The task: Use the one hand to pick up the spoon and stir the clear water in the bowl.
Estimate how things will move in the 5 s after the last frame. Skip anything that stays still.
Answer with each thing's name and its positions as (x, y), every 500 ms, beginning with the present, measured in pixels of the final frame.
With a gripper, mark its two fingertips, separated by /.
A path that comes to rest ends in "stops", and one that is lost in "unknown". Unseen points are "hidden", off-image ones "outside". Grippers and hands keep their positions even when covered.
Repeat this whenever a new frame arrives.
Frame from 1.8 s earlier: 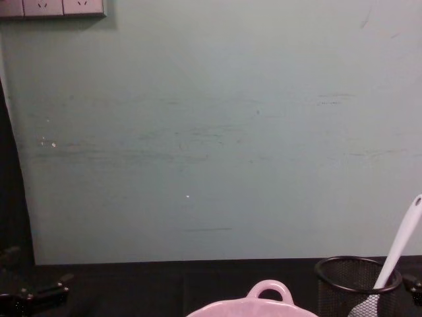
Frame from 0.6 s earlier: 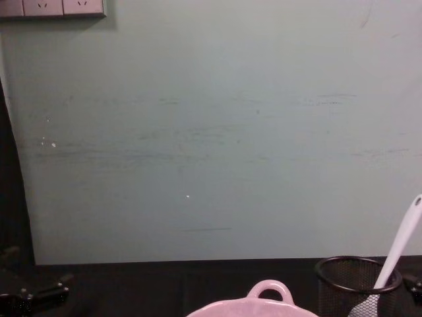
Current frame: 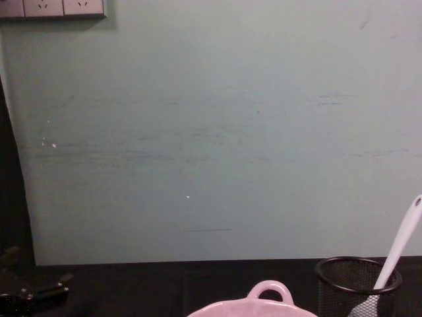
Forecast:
white silicone spatula: (384, 276) (384, 276) (384, 276) (384, 276) (384, 276) (385, 269) (387, 256) (389, 243) (380, 192) (318, 158) (254, 203)
robot's right gripper: outside outside (410, 209)/outside (390, 206)/(418, 237) (390, 207)/(417, 235) (396, 214)/(410, 229) (405, 220)/(409, 225) (410, 202)/(415, 205) (404, 131)/(409, 132) (330, 66)/(335, 66) (242, 140)/(247, 139)

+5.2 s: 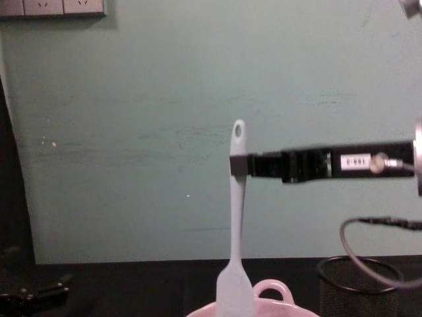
white silicone spatula: (236, 234) (233, 256) (230, 278) (228, 292) (229, 273) (247, 260) (270, 265) (258, 276) (223, 289) (209, 279) (245, 256)
robot's right gripper: (236, 165)/(241, 164) (259, 197)/(264, 193) (259, 229)/(264, 224) (224, 237)/(229, 233) (222, 214)/(227, 211) (245, 202)/(250, 200) (273, 207)/(278, 205) (271, 219)/(276, 216) (224, 235)/(229, 232) (203, 221)/(209, 218) (241, 197)/(247, 195)

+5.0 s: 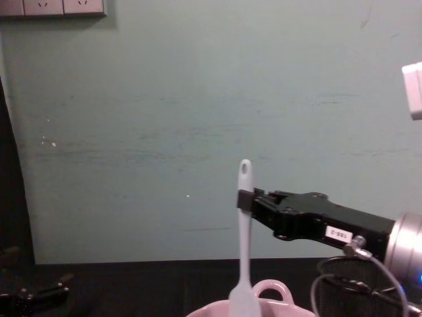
white silicone spatula: (245, 256) (279, 265) (251, 284) (223, 276) (243, 257) (266, 257) (280, 272) (252, 272) (224, 273) (240, 263) (270, 264)
robot's right gripper: (241, 197)/(247, 195) (275, 205)/(281, 203) (257, 223)/(263, 220) (216, 217)/(222, 214) (240, 196)/(246, 195) (267, 200)/(272, 197) (273, 211)/(279, 207) (234, 231)/(240, 227) (212, 217)/(218, 214) (233, 203)/(239, 200) (266, 205)/(272, 202)

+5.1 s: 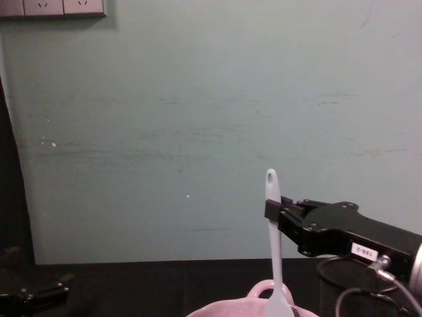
white silicone spatula: (276, 264) (252, 274) (228, 285) (214, 280) (234, 265) (258, 264) (267, 274) (241, 284) (222, 274) (249, 264) (273, 266)
robot's right gripper: (270, 207)/(276, 204) (265, 217)/(271, 214) (230, 227)/(236, 224) (204, 221)/(210, 218) (225, 206)/(231, 203) (257, 206)/(263, 203) (268, 215)/(275, 213) (237, 227)/(243, 224) (212, 215)/(218, 212) (236, 205)/(243, 203) (269, 210)/(275, 208)

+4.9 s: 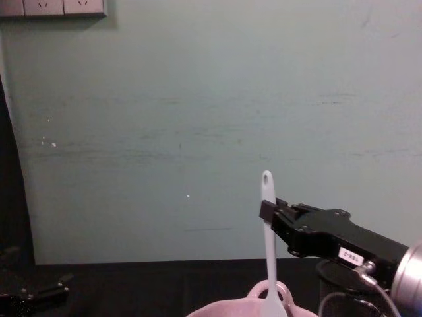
white silicone spatula: (271, 264) (274, 276) (257, 284) (257, 276) (256, 268) (266, 250) (284, 226) (313, 202) (360, 178) (382, 180) (376, 206)
robot's right gripper: (264, 207)/(270, 205) (274, 217)/(280, 215) (247, 228)/(253, 226) (225, 220)/(231, 218) (237, 211)/(243, 209) (266, 207)/(272, 206) (282, 179)/(288, 178) (313, 127)/(319, 128) (375, 94)/(379, 98) (409, 114)/(413, 118) (389, 144)/(393, 146)

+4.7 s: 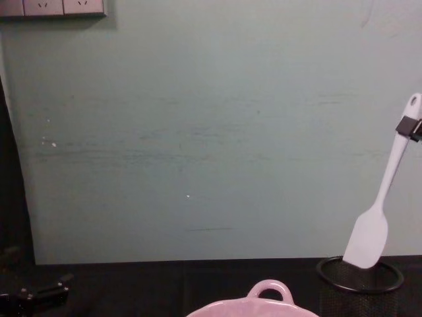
white silicone spatula: (384, 188) (371, 218) (363, 243) (363, 258) (362, 264) (363, 266) (363, 268) (365, 270) stops
robot's right gripper: (404, 123)/(409, 127) (382, 155)/(387, 157) (374, 181)/(378, 184) (372, 198)/(377, 200) (370, 206)/(375, 209) (370, 210)/(375, 213) (365, 207)/(377, 213) (356, 201)/(383, 216) (354, 200)/(387, 218) (357, 208)/(395, 220) (372, 219)/(416, 218)

